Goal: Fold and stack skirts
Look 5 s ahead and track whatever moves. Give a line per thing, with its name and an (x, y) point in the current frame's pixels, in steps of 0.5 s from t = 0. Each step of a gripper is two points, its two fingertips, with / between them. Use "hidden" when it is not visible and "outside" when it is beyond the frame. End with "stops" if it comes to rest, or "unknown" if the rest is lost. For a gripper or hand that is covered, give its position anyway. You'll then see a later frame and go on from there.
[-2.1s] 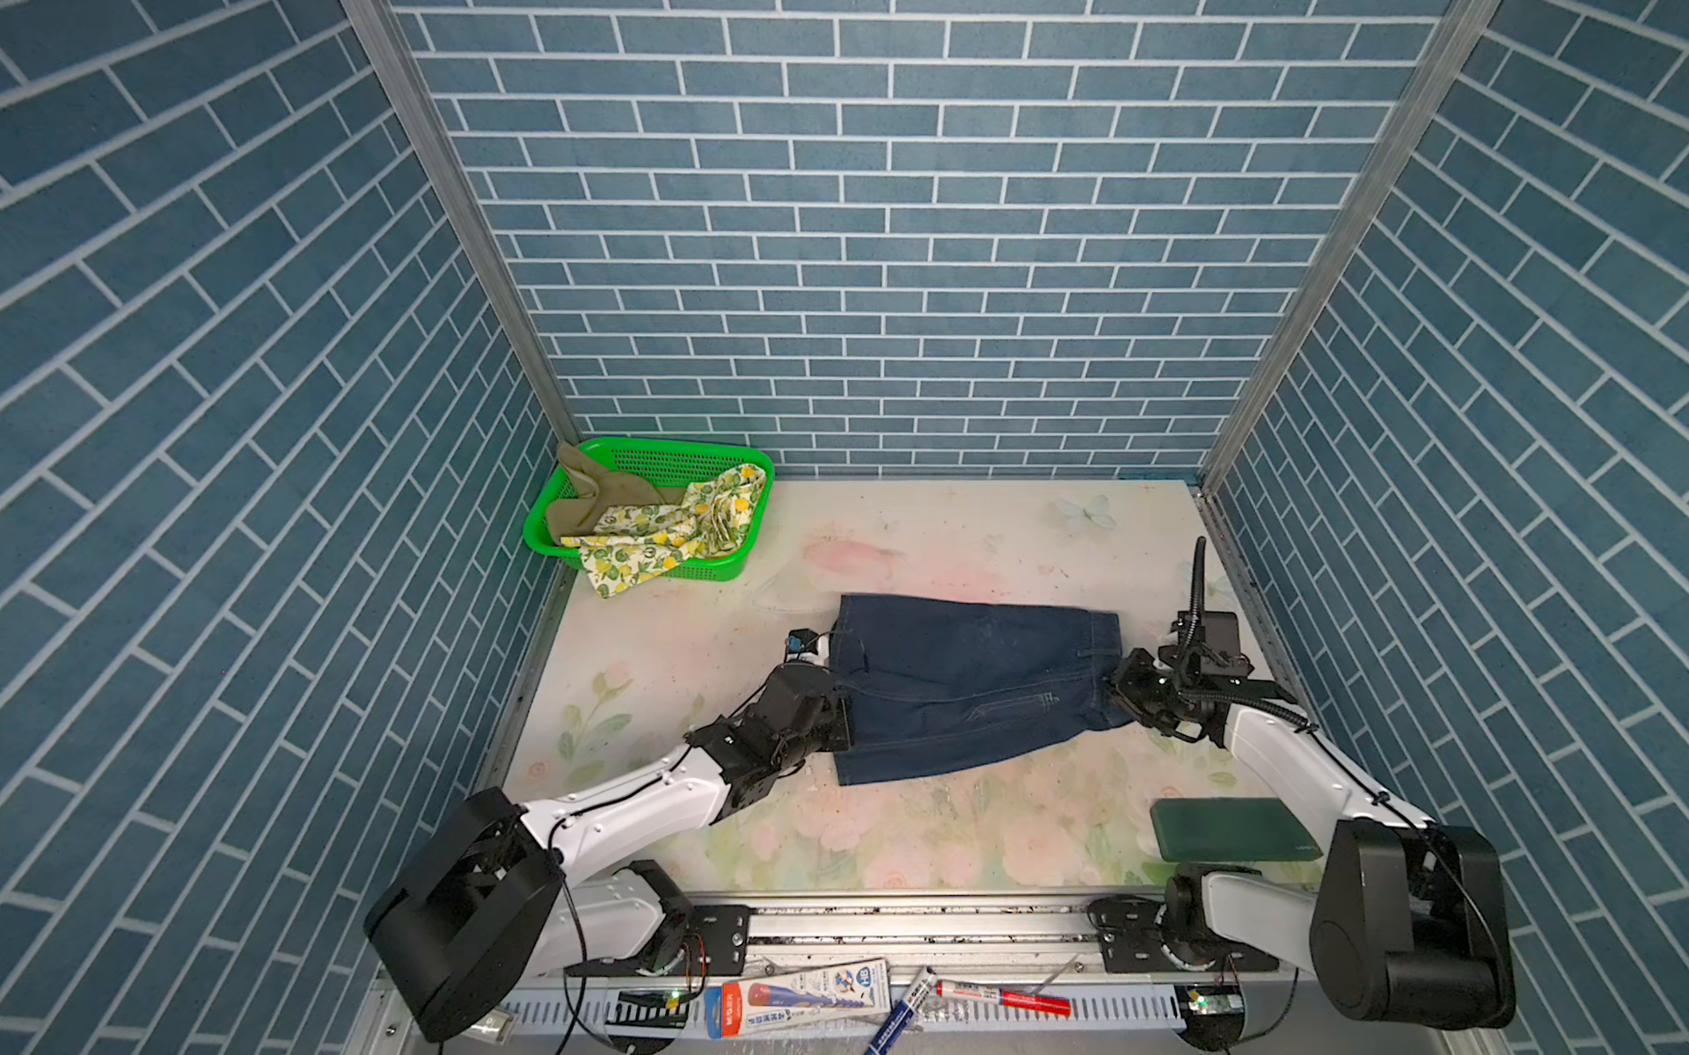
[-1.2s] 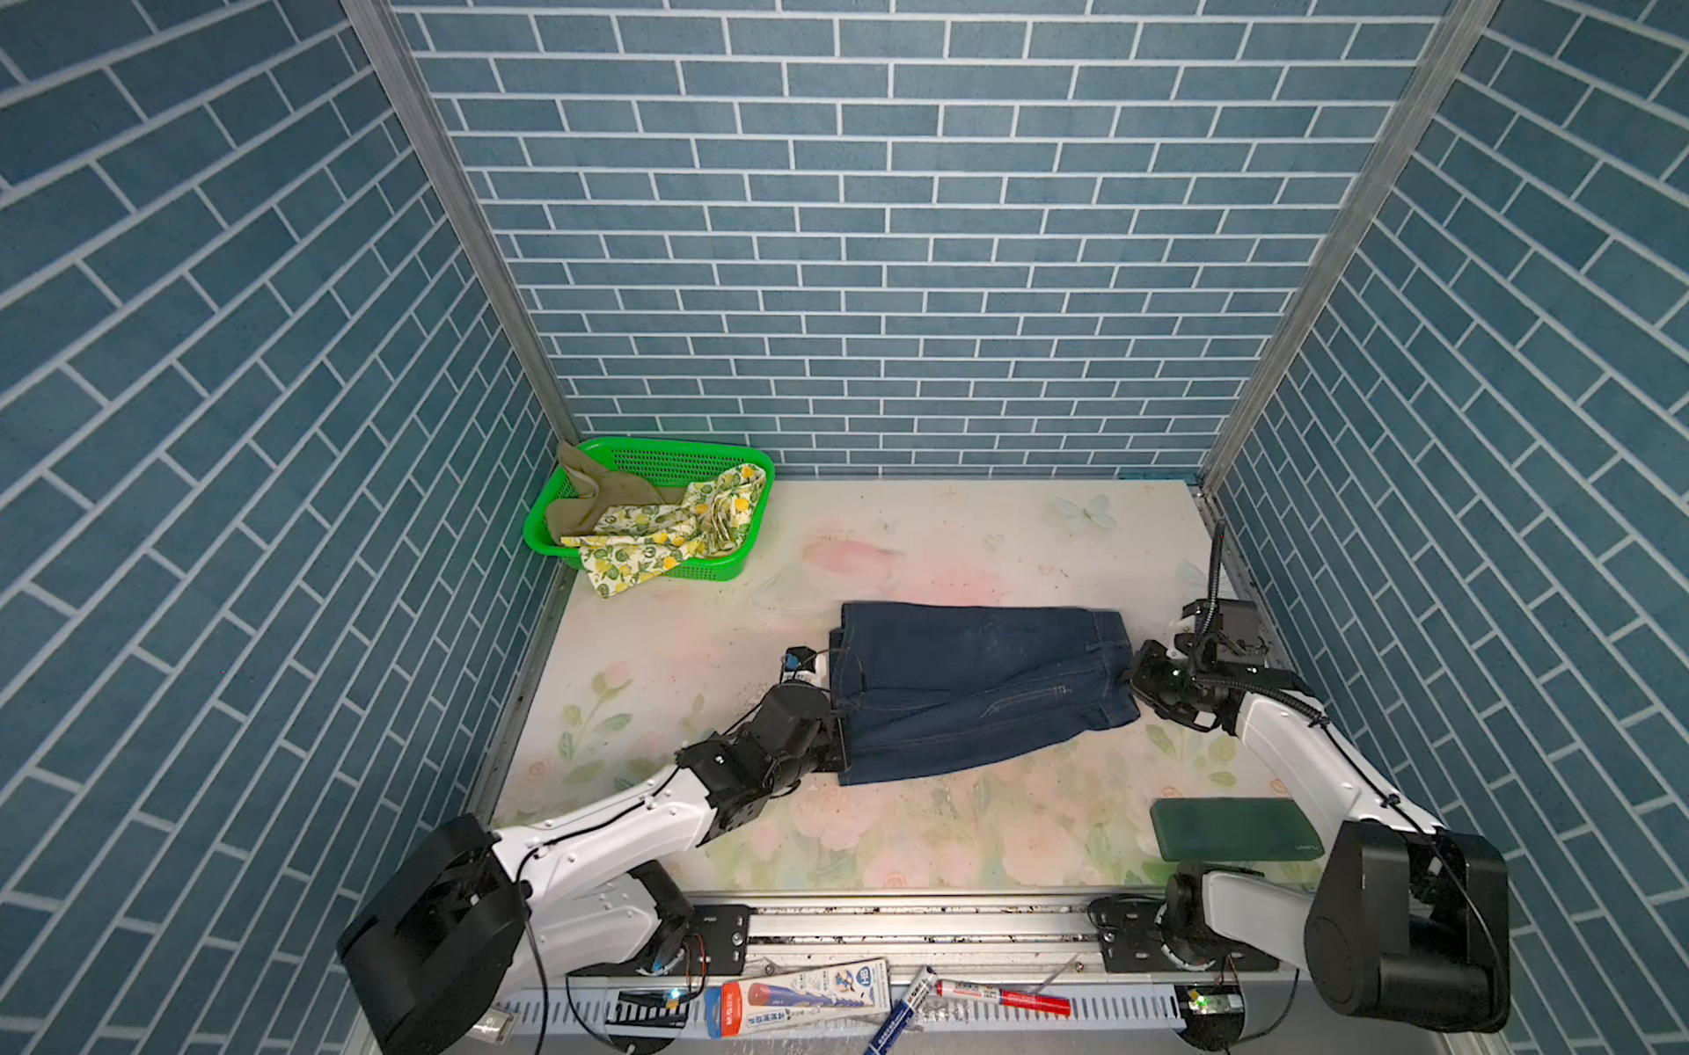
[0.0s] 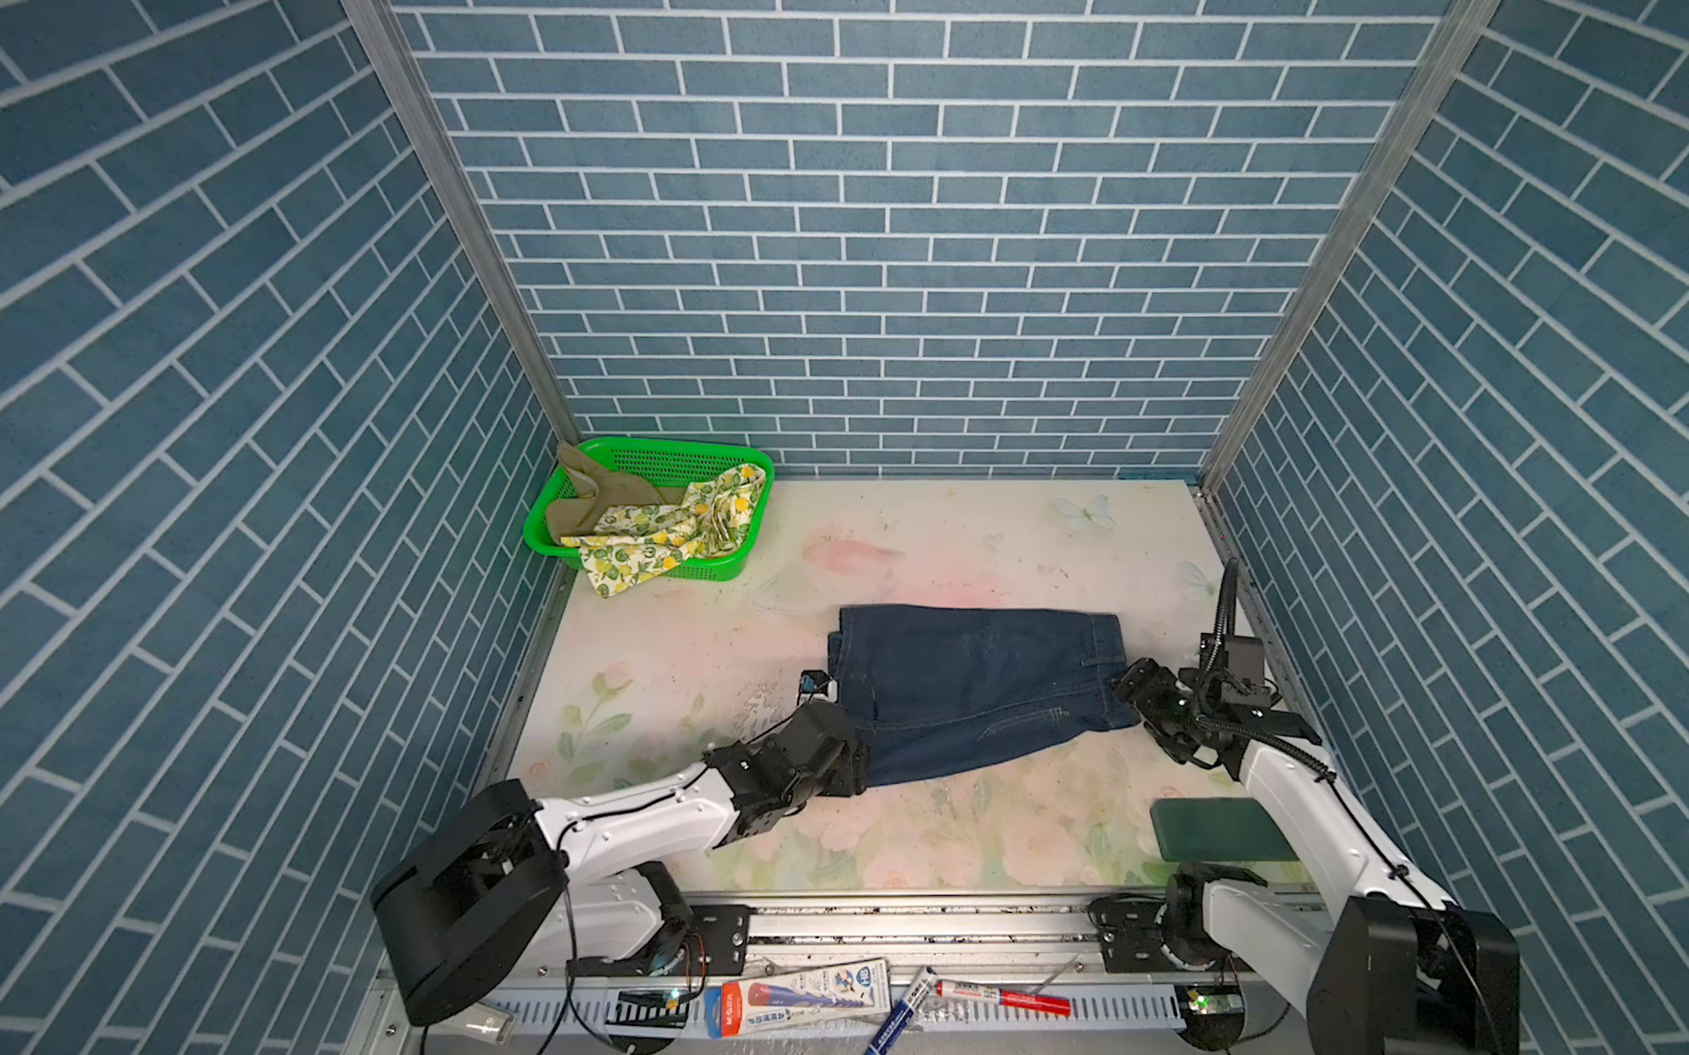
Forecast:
dark blue denim skirt: (968, 688) (968, 688) (961, 686) (968, 686) (957, 686) (942, 689) (924, 695) stops
robot's left gripper: (825, 754)/(869, 755) (848, 758)/(859, 759) (854, 757)/(857, 757) (847, 723)/(875, 723) (841, 733)/(870, 732) (856, 744)/(856, 744) (852, 745)/(852, 745) (843, 746)/(843, 746) (828, 712)/(870, 711) (851, 704)/(895, 703) (878, 696)/(896, 693)
robot's right gripper: (1110, 682)/(1146, 722) (1101, 691)/(1129, 734) (1110, 695)/(1112, 697) (1114, 689)/(1117, 691) (1087, 648)/(1090, 649) (1007, 645)/(1010, 644) (906, 711)/(909, 709) (890, 683)/(924, 668) (973, 646)/(1011, 646) (984, 659)/(1023, 661) (987, 662)/(1026, 664)

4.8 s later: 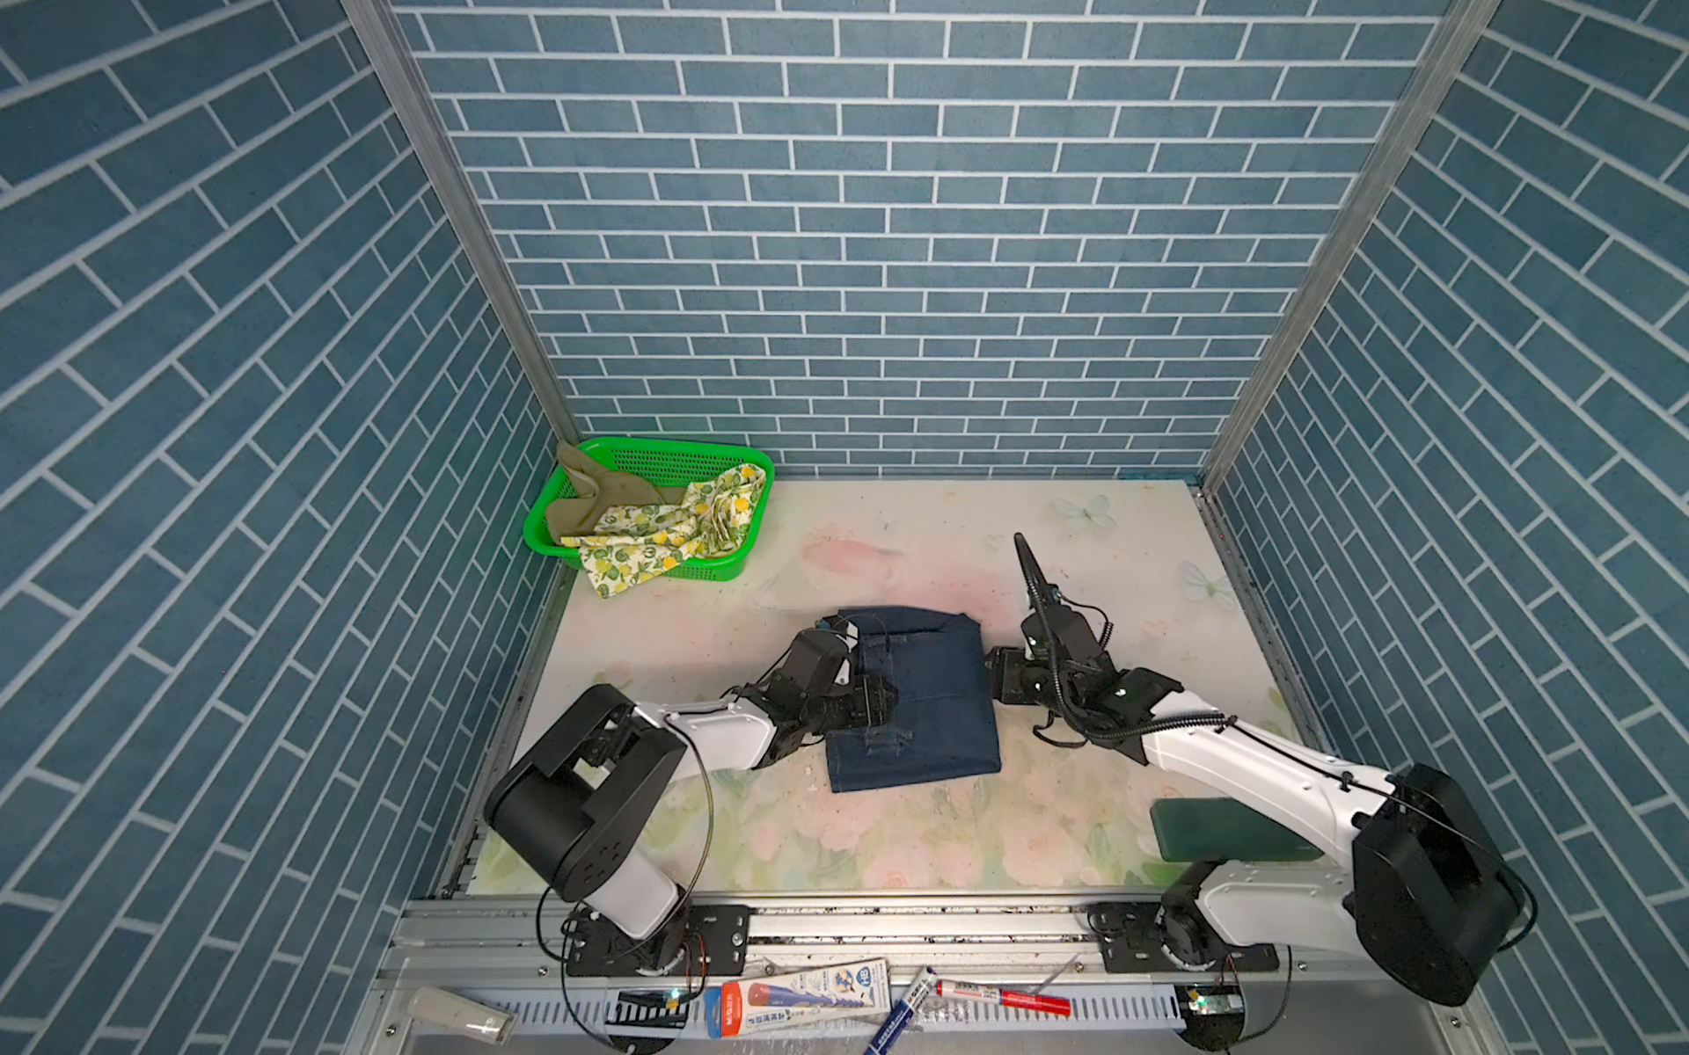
robot's left gripper: (862, 700)/(898, 697) (889, 685)/(891, 684) (893, 642)/(895, 641) (849, 692)/(851, 692) (849, 696)/(851, 695) (849, 694)/(852, 694) (847, 695)/(850, 694) (847, 694)/(850, 694) (848, 694)/(850, 693) (831, 684)/(856, 679) (839, 666)/(864, 665)
robot's right gripper: (986, 661)/(1024, 663) (989, 662)/(1027, 664) (999, 663)/(1039, 666) (1001, 669)/(1041, 671) (963, 663)/(1002, 662) (916, 649)/(947, 653) (927, 665)/(958, 669) (925, 708)/(955, 708) (934, 701)/(967, 701) (945, 646)/(977, 648) (934, 657)/(965, 658)

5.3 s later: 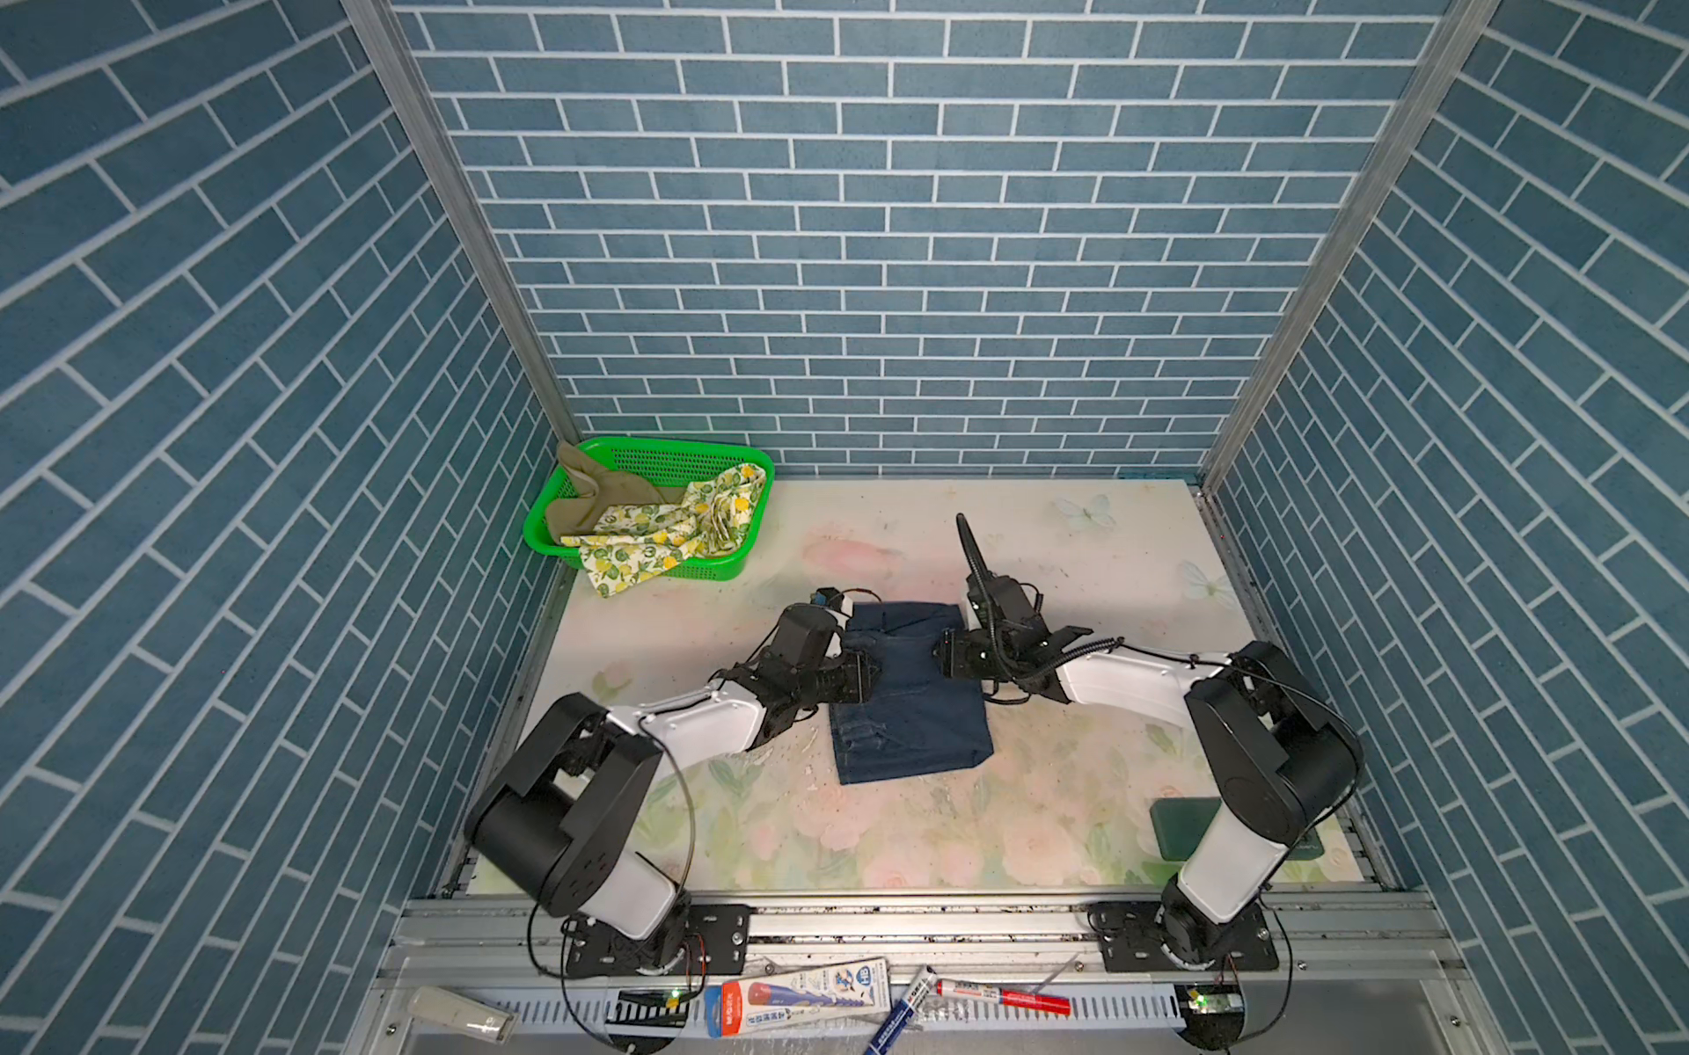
dark blue denim skirt: (908, 694) (908, 694) (908, 694) (908, 694) (903, 691) (962, 617) (1071, 533) (1121, 520) (1136, 525) stops
robot's left gripper: (859, 668)/(882, 669) (866, 662)/(876, 661) (870, 659)/(877, 659) (873, 658)/(878, 657) (872, 655)/(887, 654) (847, 631)/(889, 634) (838, 651)/(881, 655) (838, 658)/(881, 661) (830, 655)/(876, 658) (809, 620)/(867, 616) (770, 528)/(837, 520)
robot's right gripper: (931, 653)/(962, 654) (949, 626)/(992, 631) (935, 634)/(972, 640) (920, 624)/(943, 625) (920, 629)/(924, 630) (1006, 577)/(1010, 580) (1154, 517)/(1157, 522) (1189, 545)/(1190, 551) (1207, 528)/(1213, 582) (1221, 555)/(1238, 615) (1112, 532)/(1163, 568)

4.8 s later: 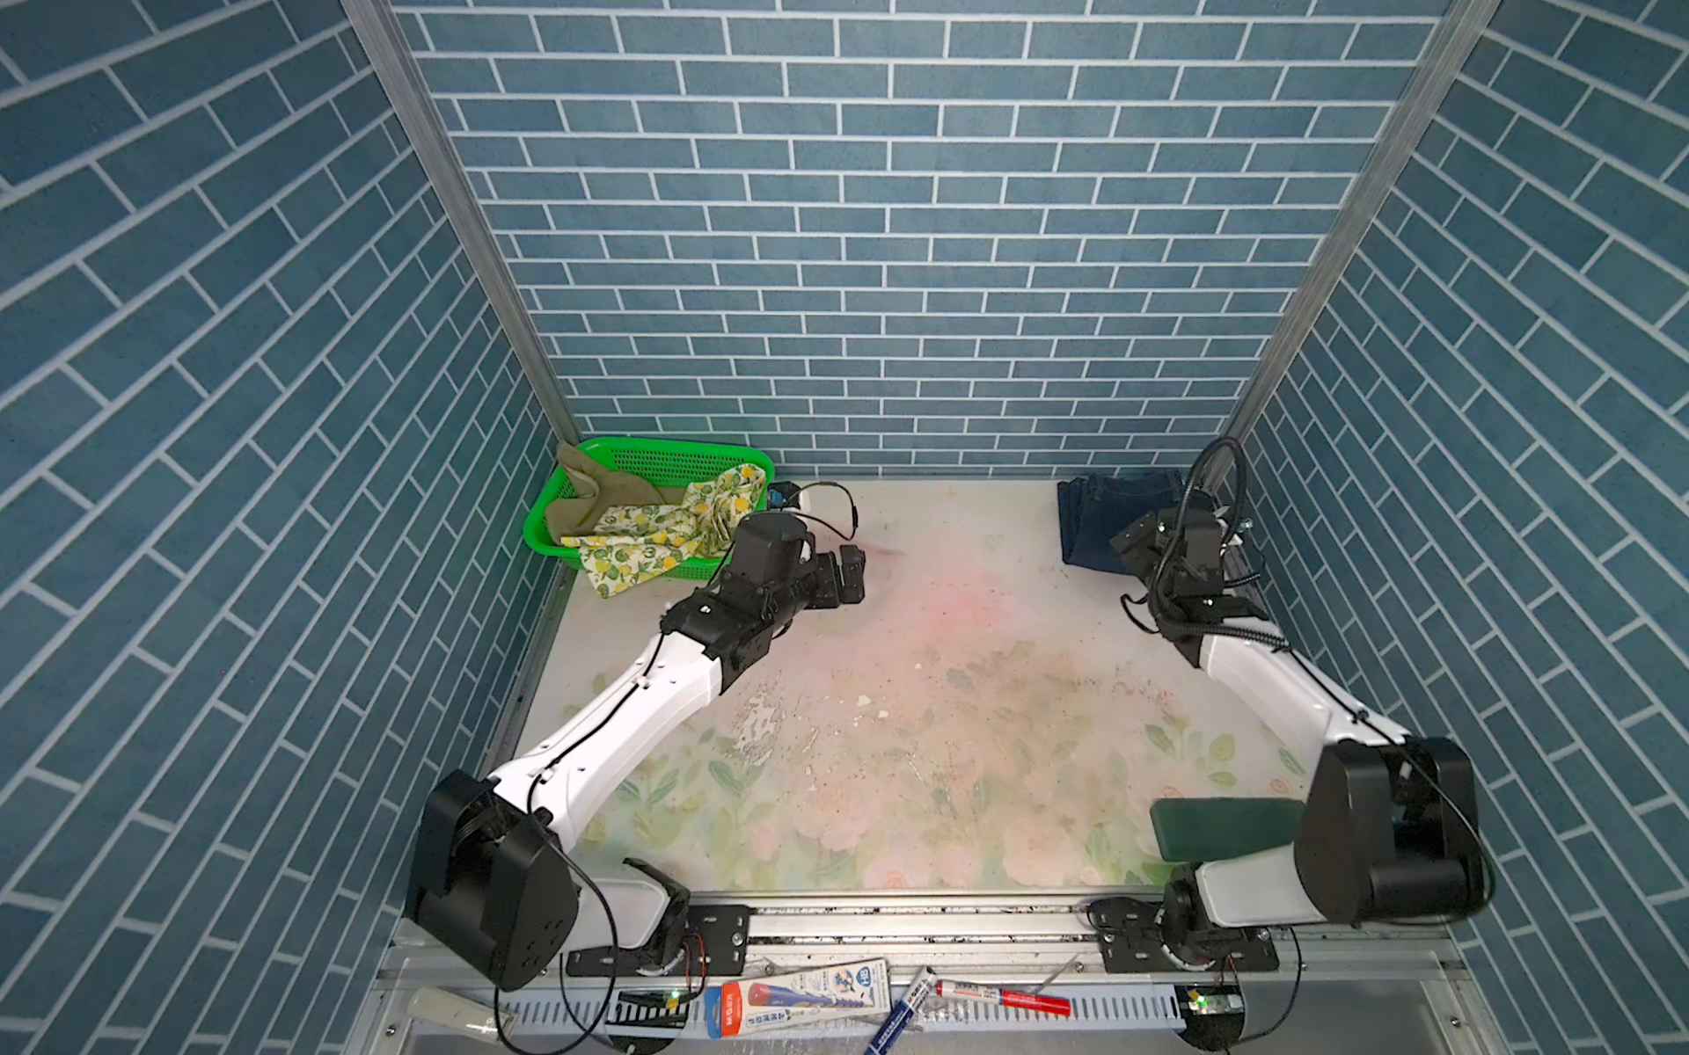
lemon print skirt: (668, 533) (668, 533) (668, 533) (668, 533) (668, 533) (671, 527) (671, 527) (740, 538) (798, 597) (849, 668) (887, 720)
robot's left gripper: (798, 560)/(862, 557) (709, 506)/(776, 494) (688, 528)/(750, 518) (668, 532)/(722, 521) (669, 532)/(711, 531) (690, 540)/(691, 540) (655, 454)/(656, 454) (759, 412)/(760, 412) (854, 441)/(855, 441) (772, 530)/(832, 528) (745, 649)/(805, 649)
robot's right gripper: (1141, 525)/(1185, 573) (1038, 569)/(1092, 573) (952, 651)/(1001, 622) (973, 643)/(1025, 619) (980, 640)/(1033, 617) (979, 641)/(1031, 618) (978, 643)/(1030, 620) (1008, 628)/(1063, 616) (1059, 616)/(1115, 620) (1050, 632)/(1104, 633) (1024, 640)/(1078, 639)

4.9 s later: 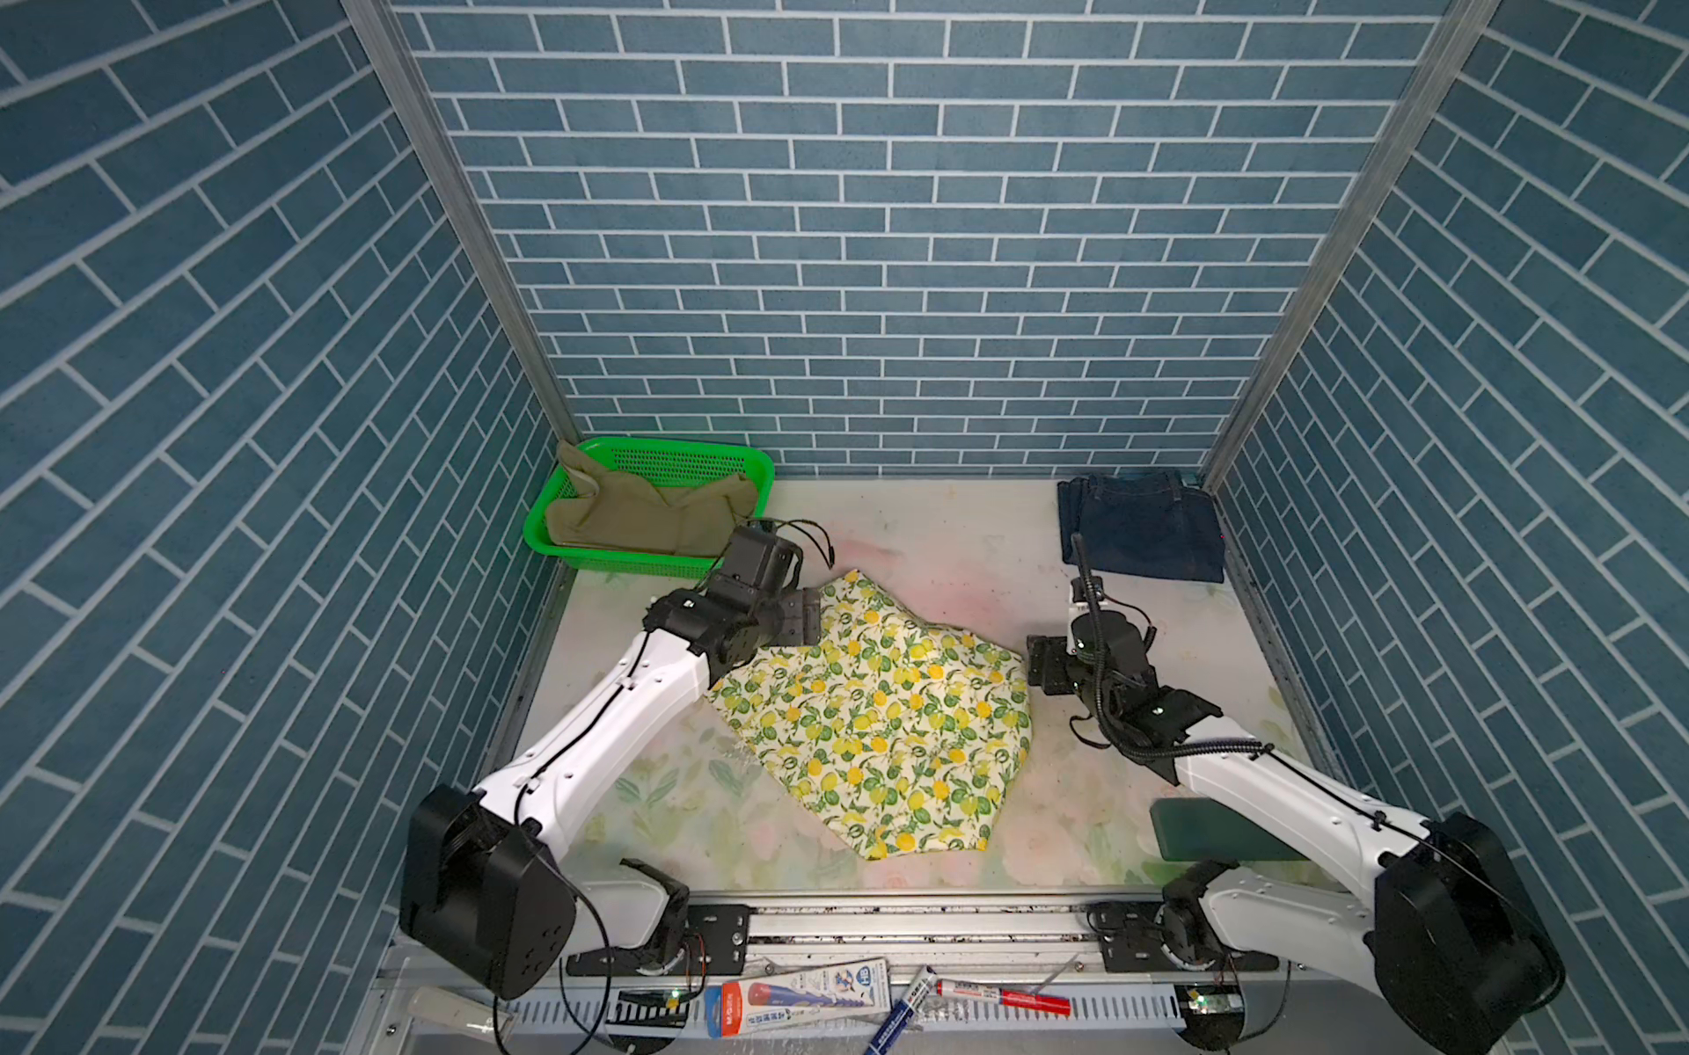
lemon print skirt: (887, 720) (887, 720) (887, 720) (894, 710) (907, 699) (919, 688) (924, 683) (935, 675) (952, 667) stops
robot's left gripper: (753, 611)/(813, 611) (739, 678)/(797, 678) (746, 680)/(803, 679) (760, 661)/(817, 659) (740, 673)/(797, 669) (713, 681)/(764, 670) (750, 664)/(751, 664) (817, 568)/(818, 568) (851, 539)/(852, 539) stops
robot's right gripper: (1030, 639)/(1084, 637) (1012, 643)/(1066, 648) (988, 668)/(1027, 678) (1017, 622)/(1018, 622) (1019, 593)/(1069, 598) (1033, 678)/(1084, 682) (1025, 693)/(1074, 696) (999, 701)/(1044, 699) (945, 718)/(983, 699) (922, 783)/(957, 749) (940, 781)/(945, 776)

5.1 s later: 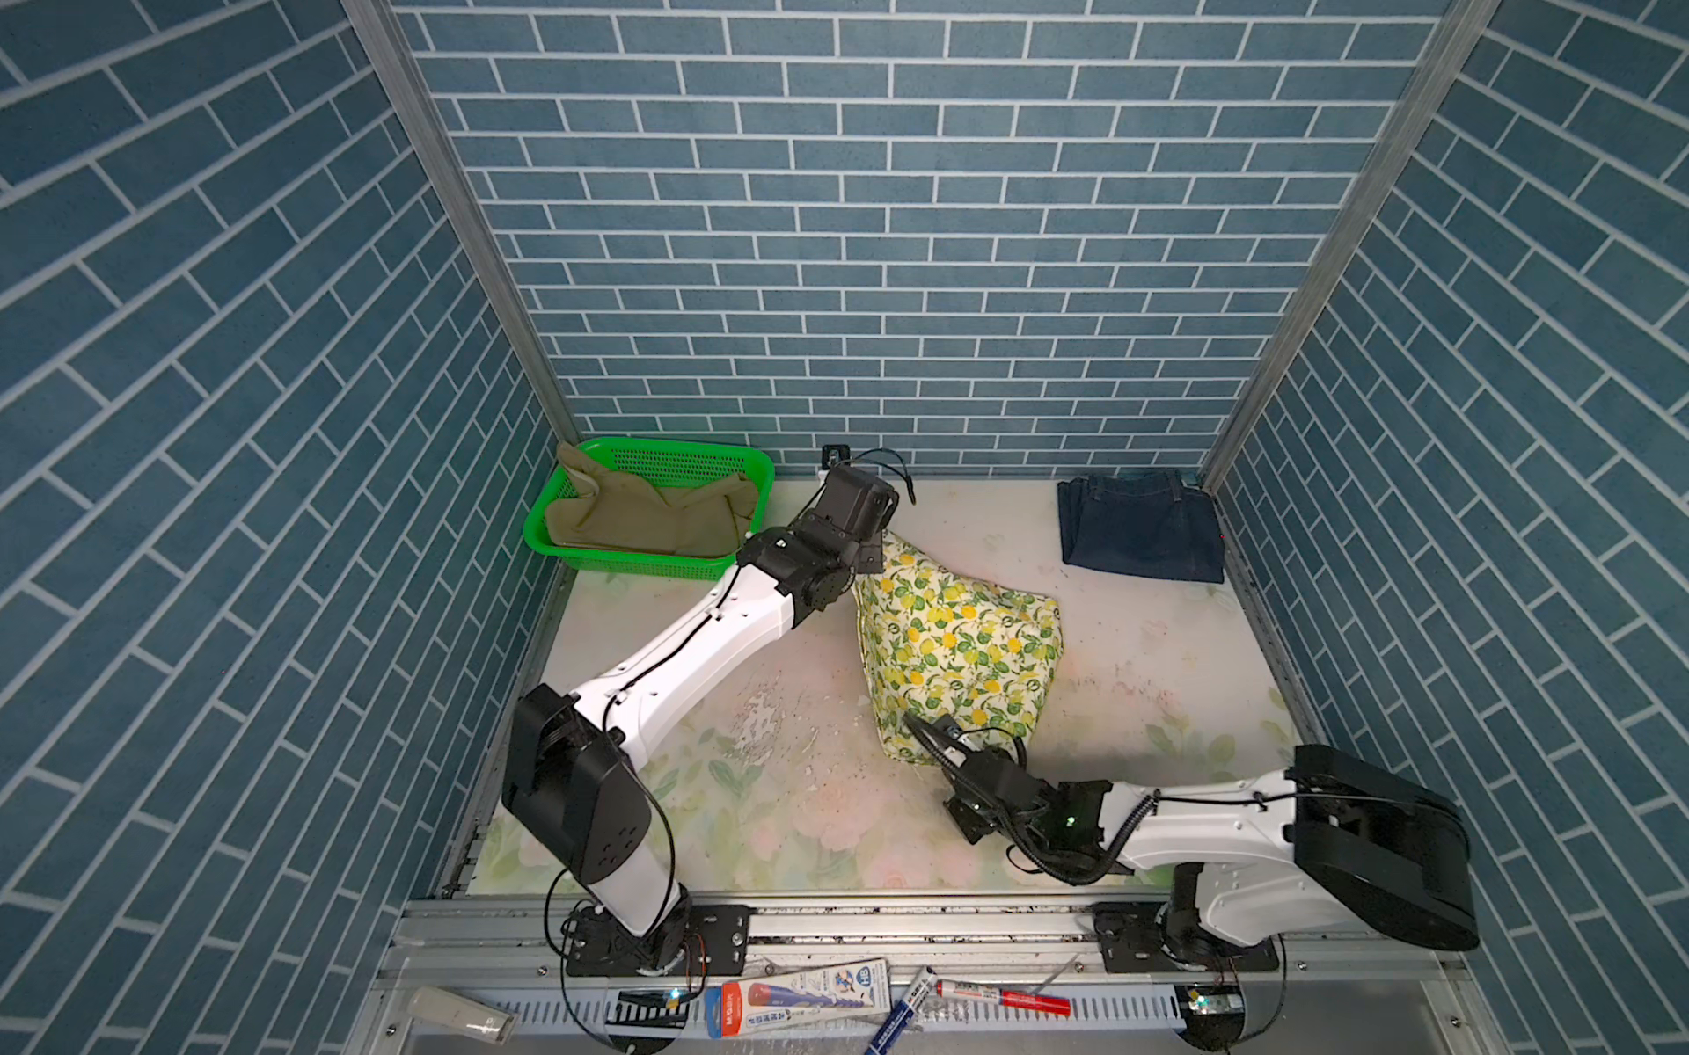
lemon print skirt: (953, 654) (937, 630) (925, 652) (916, 667) (912, 672) (926, 657) (990, 572) (973, 599) (967, 587) (970, 561) (963, 622)
robot's left gripper: (846, 529)/(847, 529) (823, 528)/(823, 528) (784, 561)/(784, 561) (768, 603)/(769, 603) (758, 624)/(759, 623) (776, 584)/(777, 584) (786, 454)/(786, 454) (777, 507)/(778, 507) (781, 508)/(782, 508) (783, 472)/(784, 472) (763, 503)/(764, 503)
robot's right gripper: (946, 770)/(948, 769) (993, 687)/(1002, 681) (989, 720)/(1023, 708) (1010, 770)/(1044, 777) (982, 796)/(1006, 804) (1047, 707)/(1048, 707) (1151, 500)/(1152, 501) (1156, 532)/(1158, 533) (1135, 540)/(1136, 540) (1131, 487)/(1132, 487) (1153, 530)/(1154, 530)

